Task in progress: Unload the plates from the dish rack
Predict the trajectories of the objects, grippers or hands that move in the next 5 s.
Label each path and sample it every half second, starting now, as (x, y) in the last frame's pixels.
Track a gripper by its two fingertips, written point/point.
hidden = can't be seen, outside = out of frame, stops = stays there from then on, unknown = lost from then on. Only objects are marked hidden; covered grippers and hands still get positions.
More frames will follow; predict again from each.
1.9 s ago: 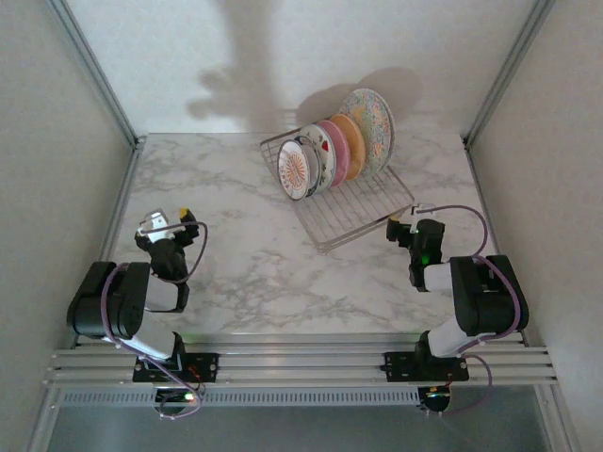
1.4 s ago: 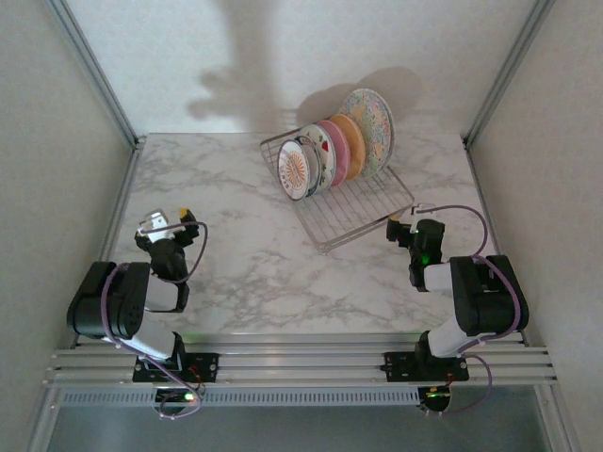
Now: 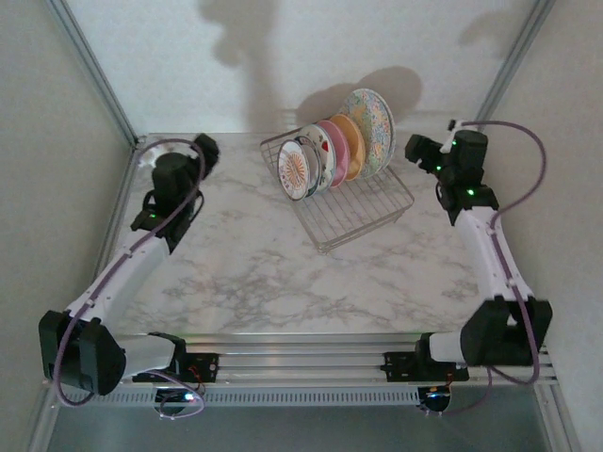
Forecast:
white plaid plate: (368, 131) (368, 131) (368, 131) (368, 131) (368, 131) (369, 131) (377, 126) (392, 118) (408, 109) (425, 100) (376, 106)
robot's left gripper: (182, 164)/(203, 139) (222, 172)/(247, 160) (228, 175)/(253, 166) (228, 177)/(253, 168) (229, 177)/(253, 168) (229, 177)/(253, 168) (229, 178)/(254, 170) (230, 178)/(254, 169) (233, 176)/(256, 167) (268, 177)/(288, 168) (307, 171)/(318, 158)
robot's right gripper: (416, 140)/(443, 152) (396, 156)/(411, 157) (390, 161)/(400, 160) (391, 153)/(397, 154) (389, 143)/(395, 143) (389, 142)/(391, 142) (393, 141)/(394, 141) (406, 131)/(407, 131) (430, 121)/(431, 121) (450, 119)/(452, 119) (412, 128)/(413, 129)

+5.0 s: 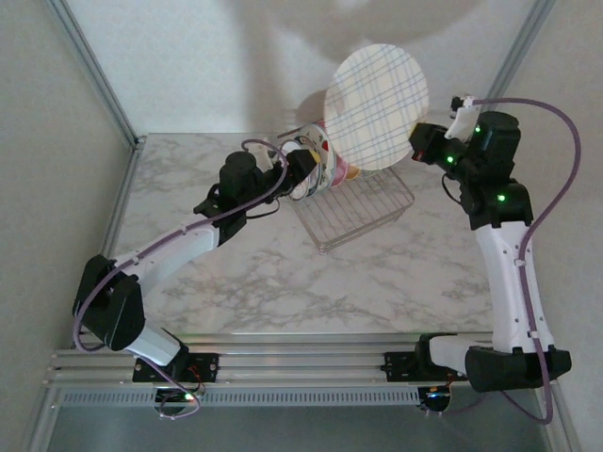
white plaid plate: (376, 106) (347, 116) (337, 118) (274, 140) (196, 172) (203, 183) (210, 183) (213, 184) stops
robot's left gripper: (306, 171)/(318, 158) (314, 164)/(321, 154) (314, 148)/(315, 148) (243, 150)/(243, 150) (190, 208)/(190, 207) (197, 209)/(197, 208) (203, 205)/(203, 204) (204, 215)/(205, 199) (196, 221)/(200, 197) (215, 195)/(222, 173) (249, 189)/(260, 172)
robot's right gripper: (413, 128)/(414, 128) (387, 134)/(388, 134) (383, 138)/(391, 145) (367, 152)/(386, 151) (305, 188)/(327, 173) (289, 193)/(311, 179) (289, 192)/(312, 178) (316, 170)/(342, 163) (404, 142)/(430, 148) (394, 148)/(409, 155) (384, 143)/(397, 147)

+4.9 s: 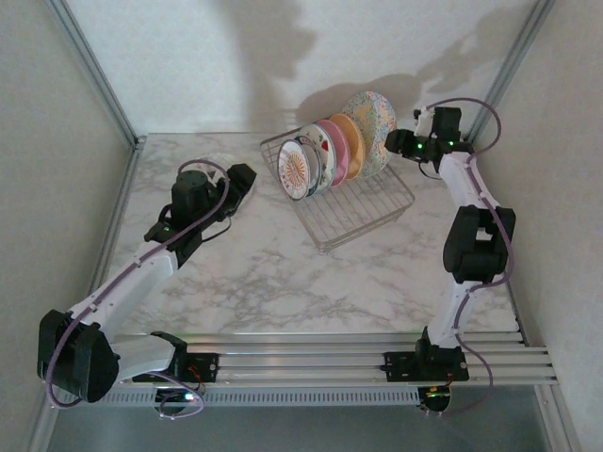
multicolored floral plate: (369, 135) (369, 135) (367, 134) (377, 120) (389, 107) (388, 106) (369, 116) (360, 117) (310, 113) (233, 121) (225, 147)
robot's left gripper: (243, 189)/(253, 172) (272, 188)/(284, 177) (276, 182)/(289, 172) (277, 183)/(290, 174) (284, 179)/(296, 170) (320, 172)/(331, 163) (329, 164)/(338, 155) (332, 160)/(335, 157) (306, 142)/(306, 142) (198, 170)/(198, 170) (198, 203)/(198, 203)
robot's right gripper: (387, 142)/(400, 147) (379, 144)/(389, 147) (382, 143)/(384, 143) (387, 138)/(389, 138) (410, 124)/(412, 124) (410, 129)/(411, 130) (387, 145)/(388, 146) (381, 145)/(382, 146) (364, 147)/(376, 155) (305, 190)/(335, 169) (290, 204)/(319, 181)

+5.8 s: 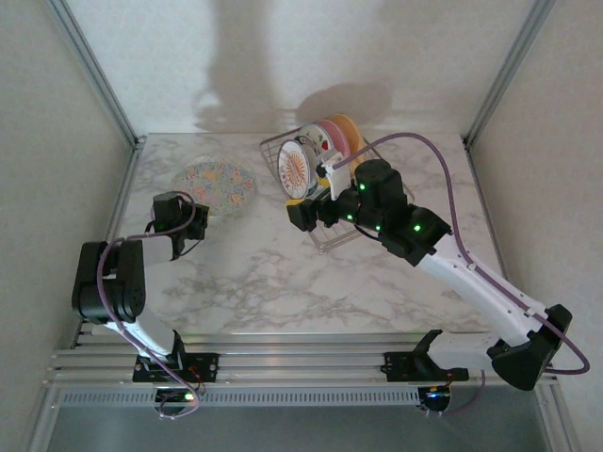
robot's left gripper: (207, 211)/(207, 211) (206, 210)/(208, 197) (201, 213)/(205, 197) (199, 214)/(203, 198) (204, 188)/(210, 170) (254, 167)/(262, 155) (268, 180)/(278, 170) stops
robot's right gripper: (288, 203)/(317, 181) (287, 205)/(315, 182) (287, 204)/(315, 183) (289, 201)/(318, 182) (375, 146)/(407, 152) (366, 148)/(389, 151) (357, 151)/(375, 149) (359, 151)/(372, 149) (358, 148)/(365, 146) (361, 144)/(364, 144) (368, 136)/(371, 136)

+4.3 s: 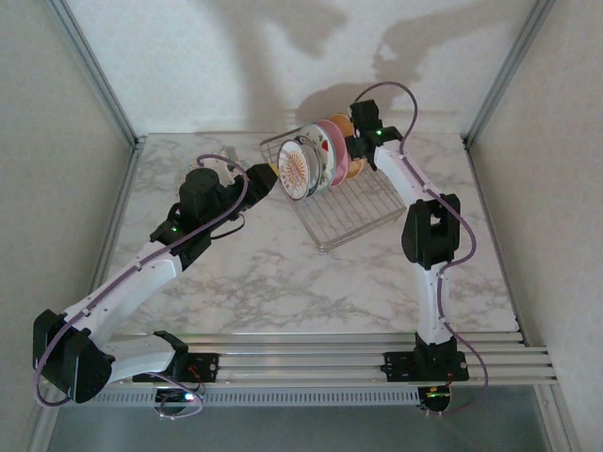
orange plate: (346, 146) (344, 145) (356, 123) (372, 108) (351, 136) (324, 146) (297, 156) (273, 195) (249, 234) (236, 257) (237, 258)
robot's left gripper: (265, 179)/(276, 169) (265, 179)/(276, 169) (267, 177)/(277, 167) (307, 176)/(318, 168) (330, 170)/(341, 163) (331, 164)/(332, 163) (277, 183)/(278, 182) (223, 256)/(223, 255) (222, 284)/(223, 282) (226, 284)/(226, 282) (226, 289)/(231, 275)
robot's right gripper: (361, 146)/(365, 145) (362, 141)/(365, 140) (381, 124)/(384, 123) (404, 117)/(408, 117) (384, 146)/(387, 147) (384, 151)/(387, 152) (353, 166)/(380, 164) (293, 230)/(314, 205) (285, 245)/(302, 215) (288, 237)/(309, 207) (297, 210)/(324, 184)

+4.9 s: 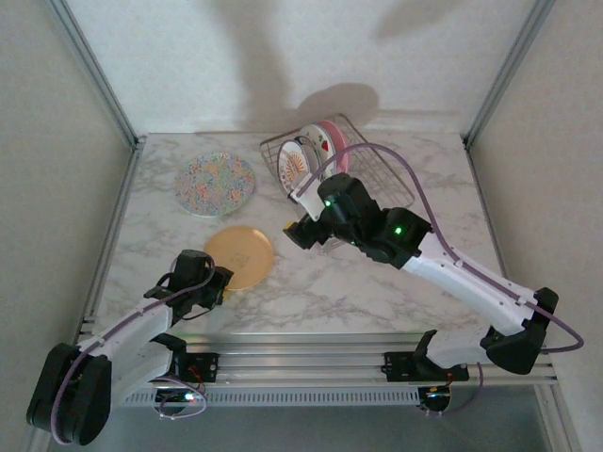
pink plate: (330, 153) (330, 153) (330, 153) (330, 153) (331, 153) (332, 153) (336, 147) (351, 131) (369, 129) (369, 144) (362, 151)
robot's left gripper: (226, 288)/(230, 276) (222, 290)/(232, 264) (216, 262)/(225, 234) (234, 200)/(247, 178) (242, 188)/(257, 168) (245, 185)/(260, 165) (245, 183)/(260, 164) (267, 181)/(281, 163) (323, 175)/(340, 164) (338, 178)/(351, 173) (334, 170)/(335, 170)
robot's right gripper: (290, 222)/(316, 194) (339, 155)/(371, 145) (344, 151)/(368, 146) (343, 152)/(359, 149) (344, 152)/(354, 150) (348, 149)/(352, 149) (348, 145)/(351, 144) (374, 124)/(377, 124) (413, 128)/(415, 128) (403, 158)/(405, 158) (402, 161)/(404, 161)

